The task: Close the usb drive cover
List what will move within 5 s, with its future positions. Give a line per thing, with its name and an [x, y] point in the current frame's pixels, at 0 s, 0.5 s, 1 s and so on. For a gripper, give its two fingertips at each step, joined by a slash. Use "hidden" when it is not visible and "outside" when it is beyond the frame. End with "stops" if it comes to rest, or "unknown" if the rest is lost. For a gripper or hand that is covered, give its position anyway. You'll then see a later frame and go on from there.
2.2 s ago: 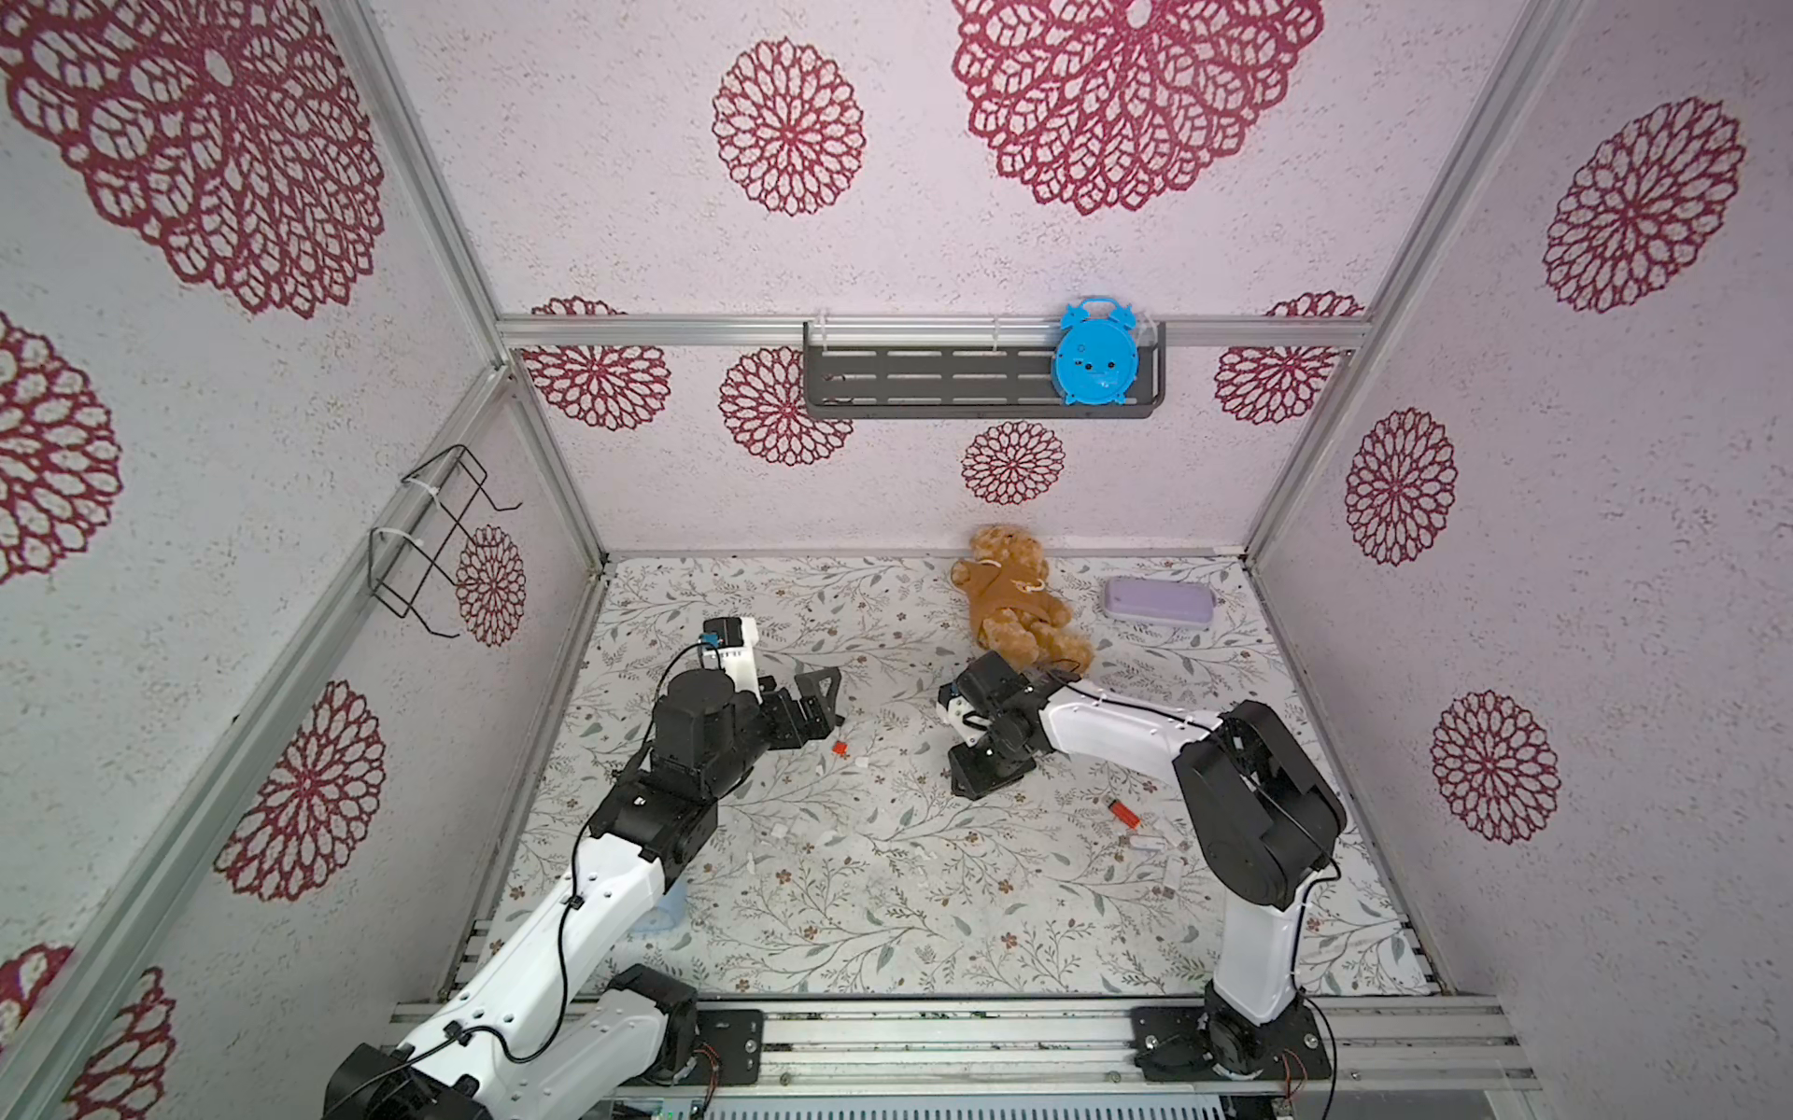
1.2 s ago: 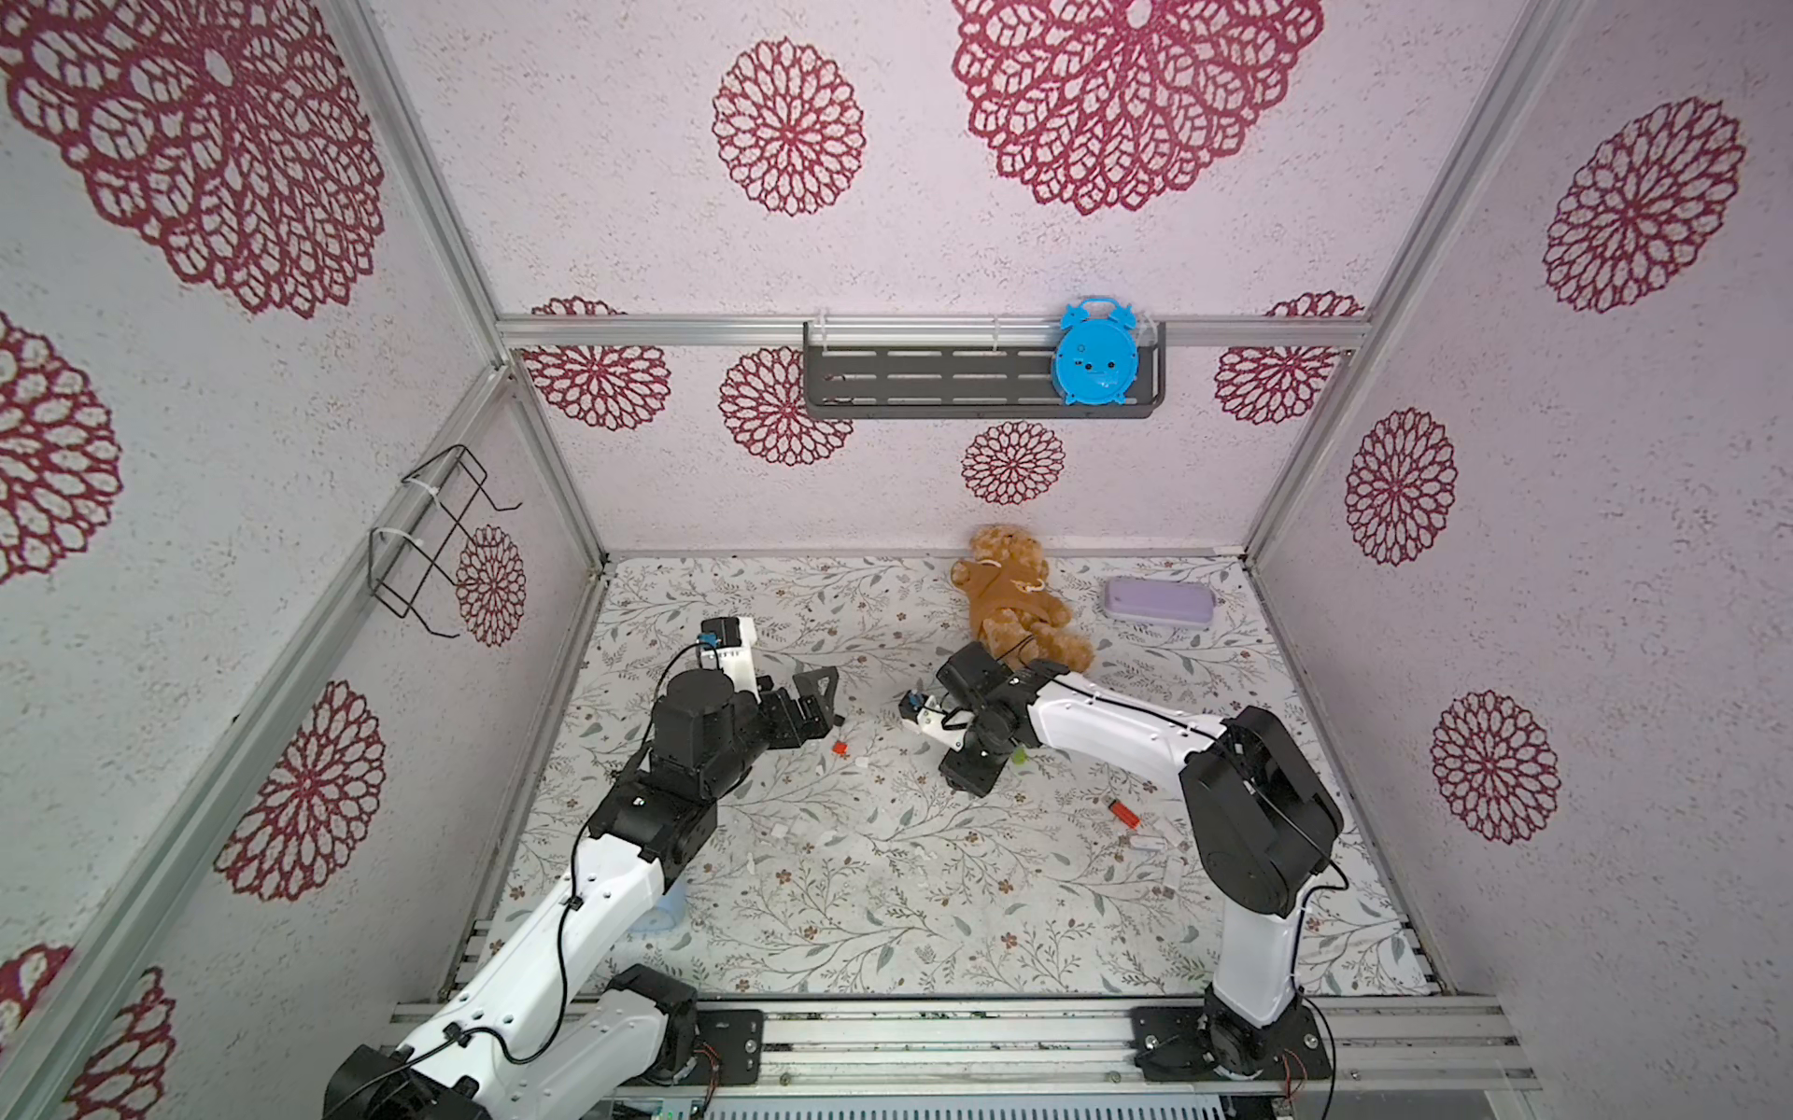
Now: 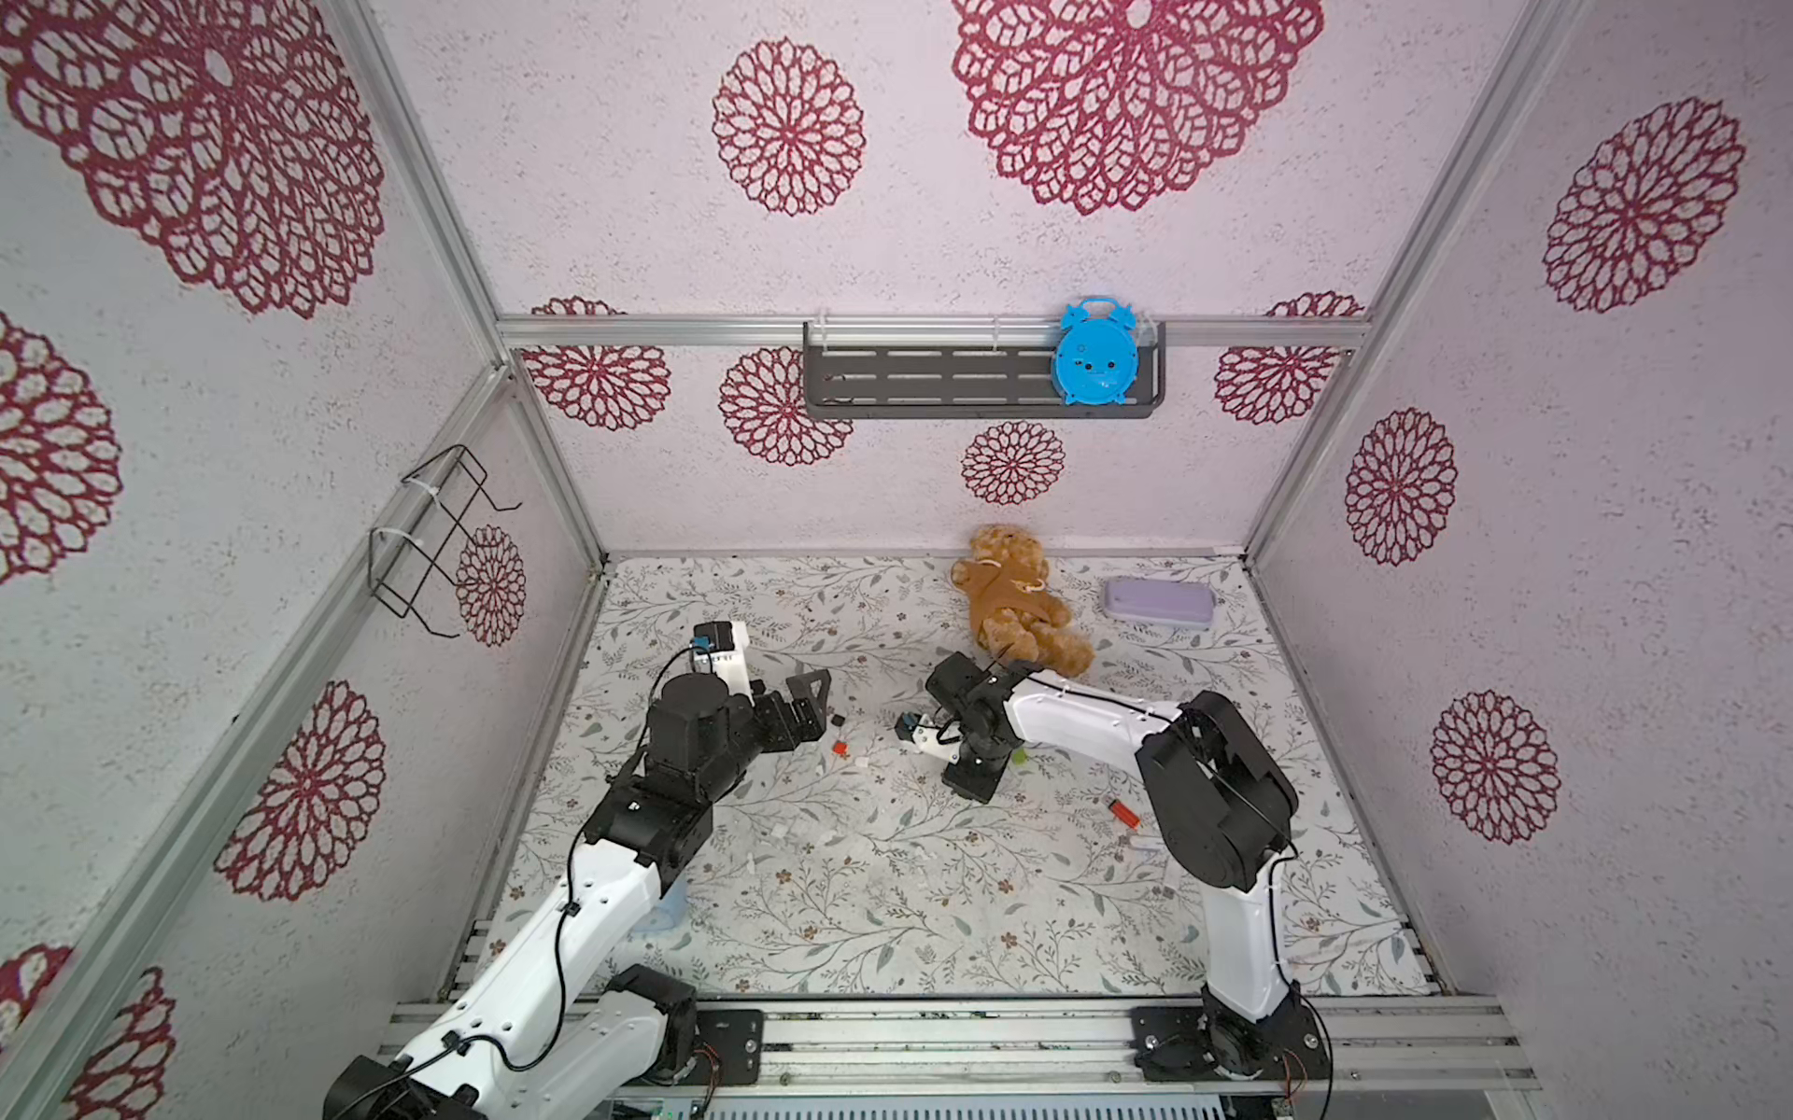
robot's left gripper: [762, 684]/[825, 674] [766, 688]/[828, 677] [835, 727]/[878, 713] [918, 736]/[943, 729] [937, 744]/[952, 739] [942, 740]/[950, 737] [944, 737]/[950, 735] [946, 737]/[949, 736] [931, 712]/[934, 711] [914, 685]/[918, 684] [910, 683]/[914, 682]
robot's right gripper: [965, 794]/[972, 781] [965, 794]/[971, 783] [960, 776]/[965, 764] [953, 762]/[959, 748] [948, 751]/[955, 738] [948, 751]/[954, 738] [946, 748]/[953, 735] [951, 750]/[961, 732] [1089, 716]/[1113, 710] [1189, 798]/[1214, 813] [1168, 752]/[1196, 765]

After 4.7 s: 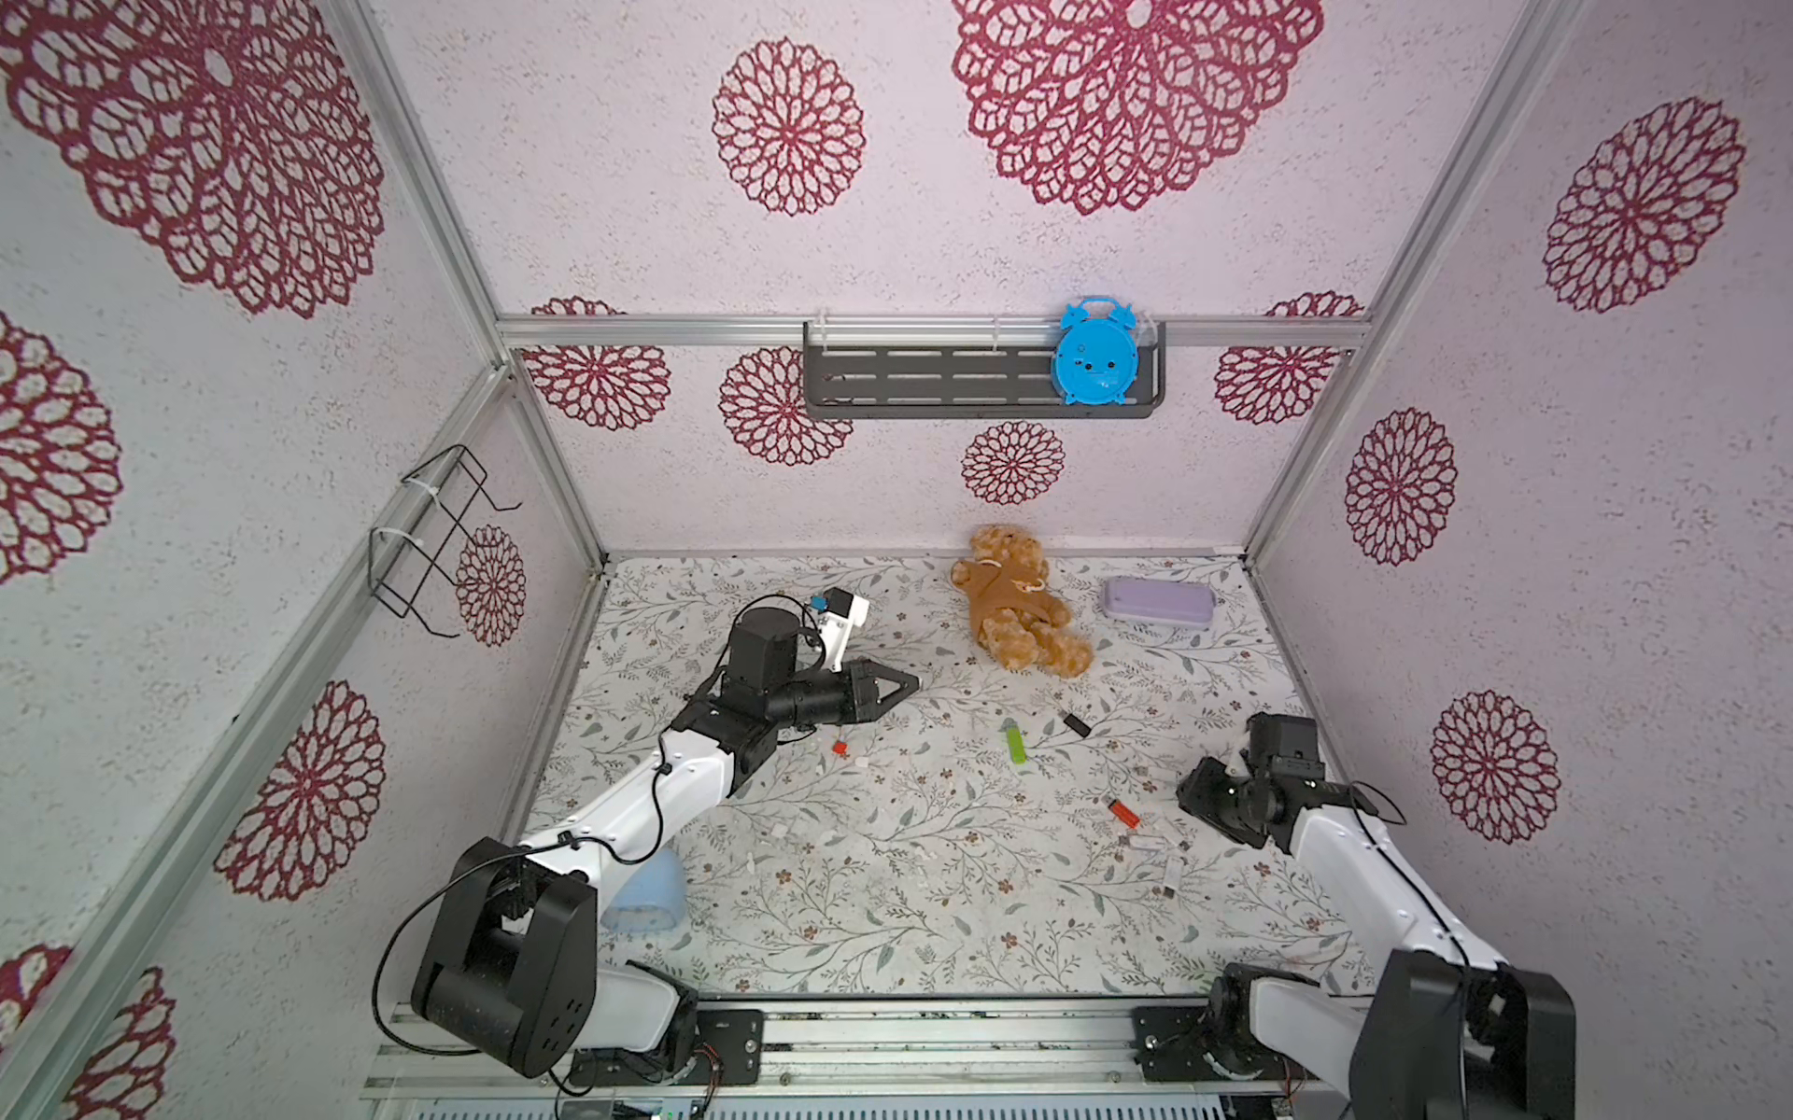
robot's left gripper: [911, 683]/[915, 683] [909, 683]/[913, 682] [909, 683]/[913, 683] [909, 684]/[913, 683] [909, 684]/[913, 683] [906, 683]/[910, 683] [899, 687]/[904, 687] [899, 688]/[903, 687] [899, 688]/[903, 687] [905, 699]/[909, 699] [936, 711]/[939, 710]
robot's right gripper: [1179, 790]/[1203, 806] [1155, 741]/[1182, 753] [1143, 761]/[1169, 771] [1145, 785]/[1171, 790] [1148, 783]/[1163, 783] [1120, 766]/[1133, 765] [1028, 823]/[1041, 818] [1023, 837]/[1044, 828] [1029, 836]/[1042, 830] [1016, 779]/[1028, 772] [992, 771]/[1000, 759]

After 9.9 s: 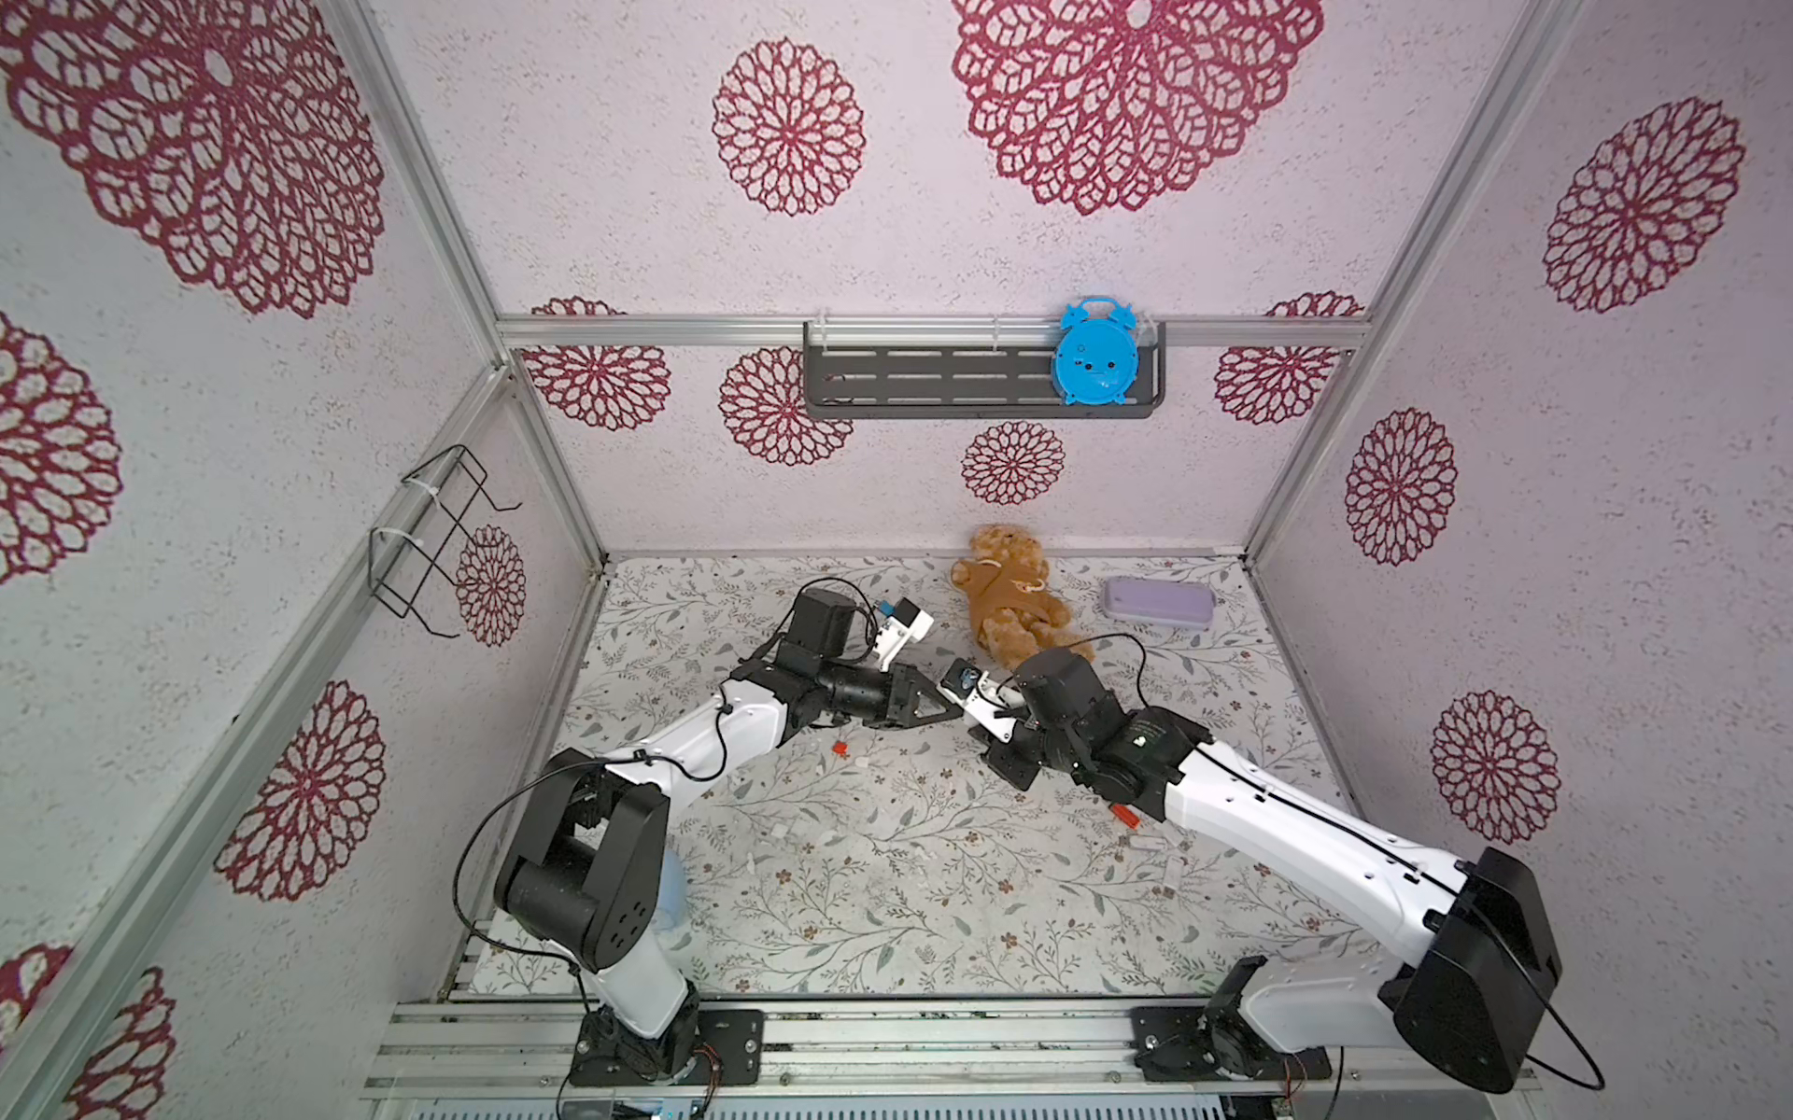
robot's left gripper: [961, 715]/[964, 714] [962, 725]/[965, 725] [964, 712]/[968, 711] [960, 701]/[974, 699] [927, 681]/[949, 680] [826, 660]/[872, 660] [761, 671]/[827, 664] [753, 673]/[819, 664] [744, 686]/[809, 670] [707, 709]/[764, 675] [681, 736]/[734, 694]
robot's right gripper: [969, 732]/[976, 721] [969, 741]/[976, 730] [973, 730]/[980, 719] [961, 716]/[968, 704] [966, 718]/[974, 708] [980, 736]/[989, 730] [975, 741]/[985, 737] [979, 749]/[990, 744] [969, 752]/[994, 741] [891, 727]/[907, 703] [865, 768]/[872, 742]

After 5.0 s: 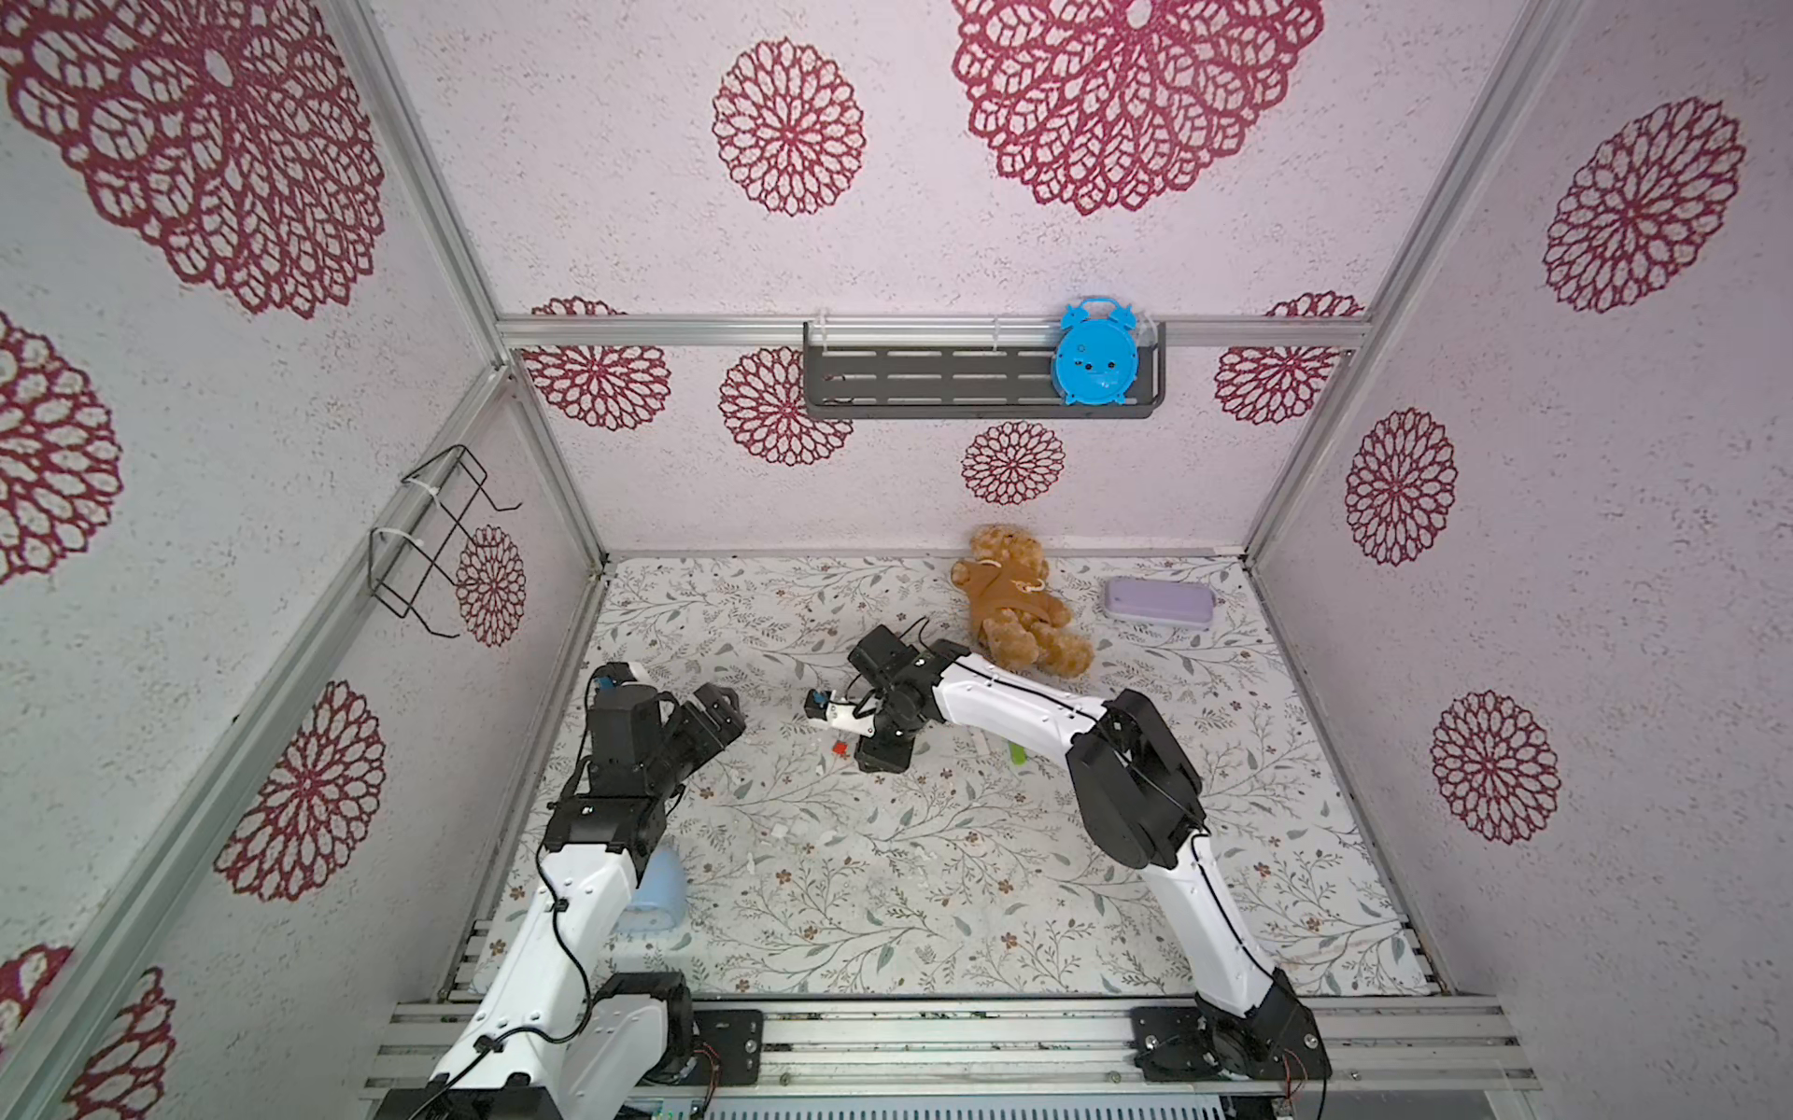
robot's left gripper: [681, 736]/[734, 694] [682, 743]/[733, 701] [682, 747]/[732, 704] [685, 748]/[735, 705] [695, 748]/[742, 705] [705, 746]/[748, 703] [715, 742]/[756, 699] [719, 740]/[760, 699] [757, 744]/[796, 708] [879, 725]/[902, 711] [922, 725]/[937, 719]
robot's right gripper: [865, 768]/[872, 742] [866, 776]/[871, 752] [865, 774]/[869, 754] [865, 773]/[867, 759] [927, 814]/[931, 801] [938, 823]/[943, 808] [942, 824]/[948, 808] [942, 823]/[946, 809] [943, 817]/[948, 805] [950, 766]/[957, 753] [945, 739]/[953, 727]

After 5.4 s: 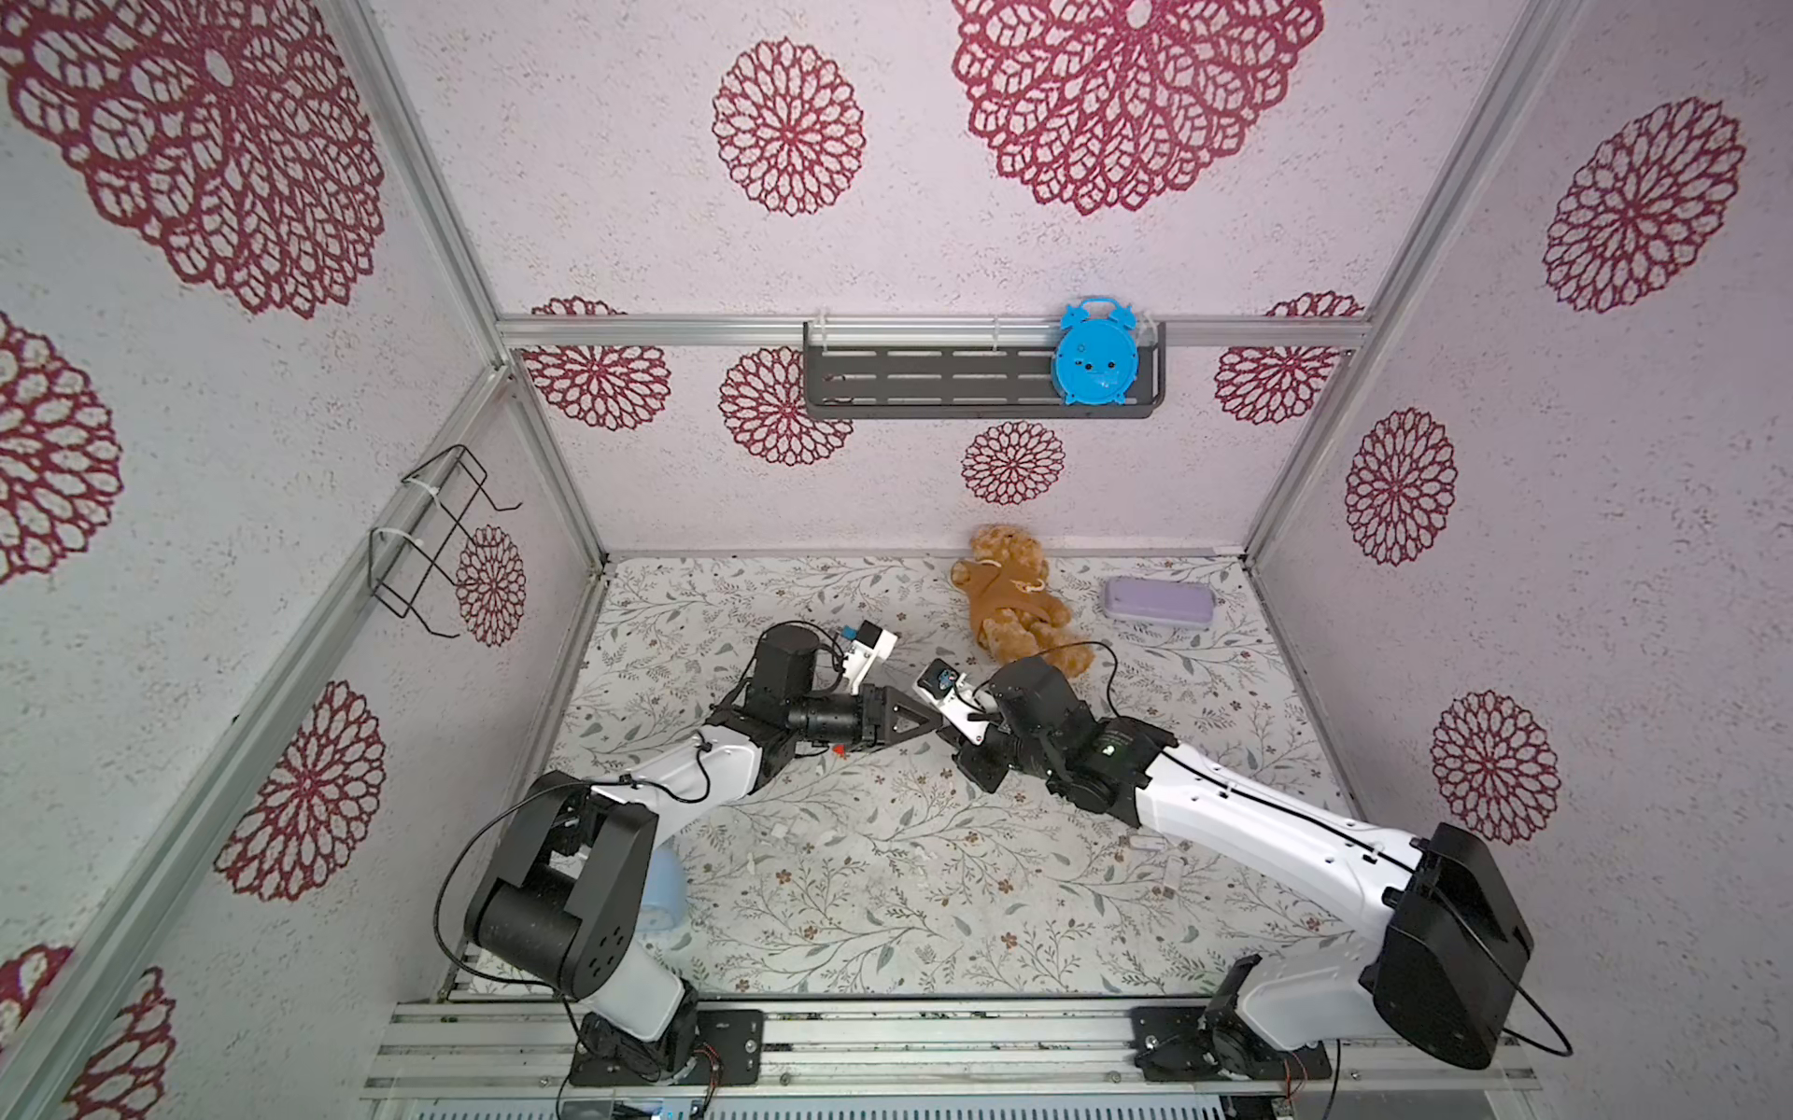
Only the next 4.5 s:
robot's right gripper: [942, 732]/[950, 720] [941, 732]/[949, 720] [943, 733]/[956, 716] [1089, 702]/[1119, 696] [1151, 781]/[1186, 794] [1129, 812]/[1160, 826] [1120, 811]/[1151, 824] [1111, 830]/[1141, 841] [1107, 861]/[1129, 865] [1107, 869]/[1122, 871]

